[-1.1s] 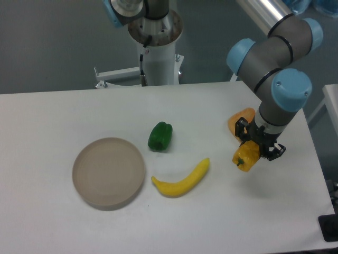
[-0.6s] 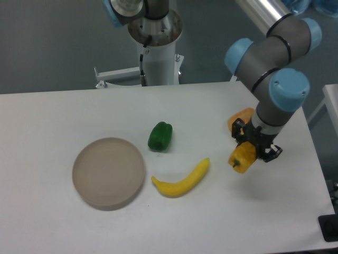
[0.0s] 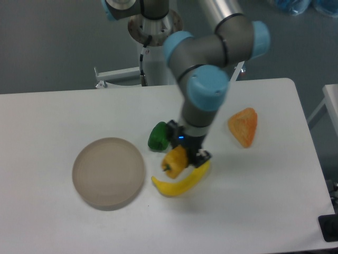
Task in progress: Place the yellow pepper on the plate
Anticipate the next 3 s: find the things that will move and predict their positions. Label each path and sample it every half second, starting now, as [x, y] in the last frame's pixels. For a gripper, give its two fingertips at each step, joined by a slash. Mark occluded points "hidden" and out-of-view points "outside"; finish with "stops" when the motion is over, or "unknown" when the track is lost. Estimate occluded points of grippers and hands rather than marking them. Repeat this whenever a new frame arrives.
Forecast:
yellow pepper: [175, 161] [127, 161] [111, 164] [107, 166] stops
gripper: [182, 159]/[182, 159] [129, 154]/[128, 154] [114, 162]/[113, 160] [122, 178]/[106, 155] [166, 181]/[146, 160] [233, 166]/[210, 146] [248, 158]/[225, 139]

